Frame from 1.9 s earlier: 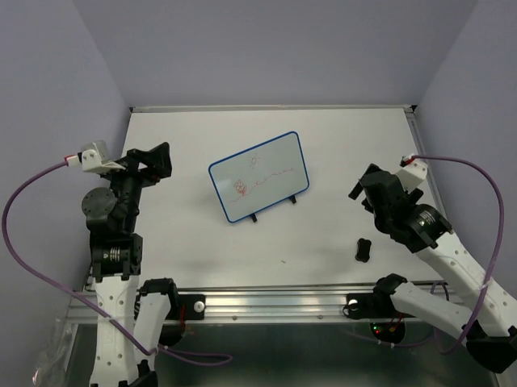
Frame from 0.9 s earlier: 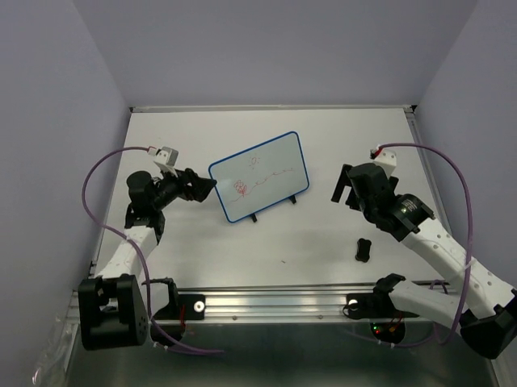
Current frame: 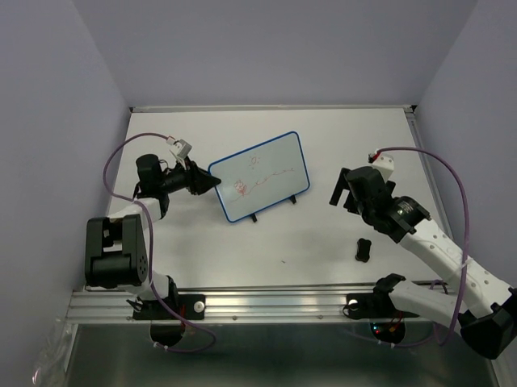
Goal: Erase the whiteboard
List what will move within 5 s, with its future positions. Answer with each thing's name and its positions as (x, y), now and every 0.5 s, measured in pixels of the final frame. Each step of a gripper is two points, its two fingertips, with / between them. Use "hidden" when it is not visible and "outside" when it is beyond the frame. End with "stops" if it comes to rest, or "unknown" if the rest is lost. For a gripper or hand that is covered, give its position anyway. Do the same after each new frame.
black eraser: (364, 250) (364, 250) (364, 250) (363, 249) (361, 247) (336, 221) (286, 180) (263, 157) (249, 166) (254, 164) (259, 159)
robot's right gripper: (336, 193)/(365, 200) (342, 205)/(370, 215) (355, 225)/(378, 238) (357, 241)/(373, 252) (357, 239)/(367, 246) (333, 218)/(343, 221) (279, 173)/(287, 170) (262, 147)/(269, 144) (242, 168)/(249, 164) (254, 161)/(262, 158) (267, 151)/(275, 150)

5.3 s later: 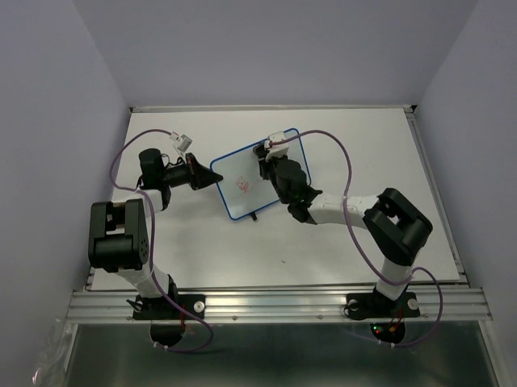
black eraser: (261, 156) (249, 163) (259, 160) (247, 183) (243, 189) (246, 181) (238, 193) (229, 208) (229, 213) (236, 202) (240, 190)
robot's right gripper: (257, 154)/(264, 151) (249, 160)/(256, 157) (258, 157)/(265, 155) (239, 189)/(245, 185) (240, 191)/(246, 187) (247, 176)/(253, 173) (230, 197)/(235, 192) (225, 207)/(229, 201) (225, 217)/(228, 211) (230, 195)/(233, 191) (242, 186)/(245, 183)

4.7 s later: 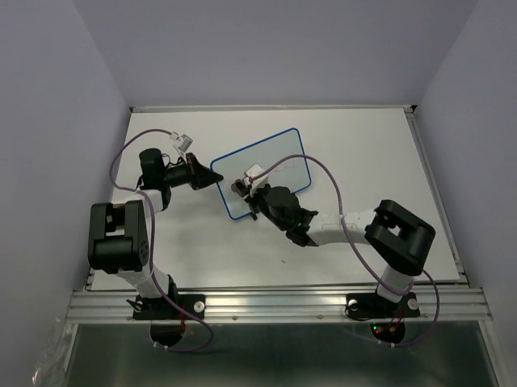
black eraser: (241, 190) (240, 190) (231, 209) (234, 206) (254, 185) (261, 180) (244, 200) (240, 194) (242, 174) (240, 171) (235, 183)
robot's right gripper: (242, 188)/(245, 185) (238, 188)/(241, 185) (230, 210)/(231, 207) (234, 204)/(235, 201) (247, 188)/(249, 187) (273, 167)/(275, 167) (241, 201)/(241, 201) (242, 184)/(242, 184) (243, 164)/(243, 164) (238, 165)/(238, 165) (232, 182)/(232, 182)

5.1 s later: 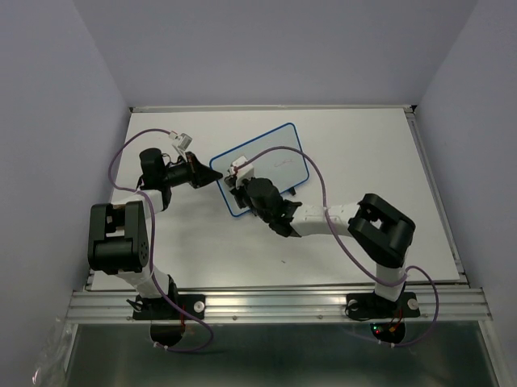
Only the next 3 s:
black eraser: (233, 185) (223, 219) (239, 227) (269, 243) (269, 251) stops
robot's left gripper: (221, 174)/(222, 174) (222, 174)/(222, 174) (222, 174)/(222, 174) (212, 171)/(223, 175) (187, 157)/(208, 159) (148, 159)/(171, 147) (142, 176)/(166, 161)
robot's right gripper: (229, 186)/(229, 186) (221, 218)/(221, 218) (235, 219)/(235, 219) (277, 241)/(279, 240) (284, 223)/(310, 217) (358, 177)/(386, 190) (345, 175)/(372, 182)

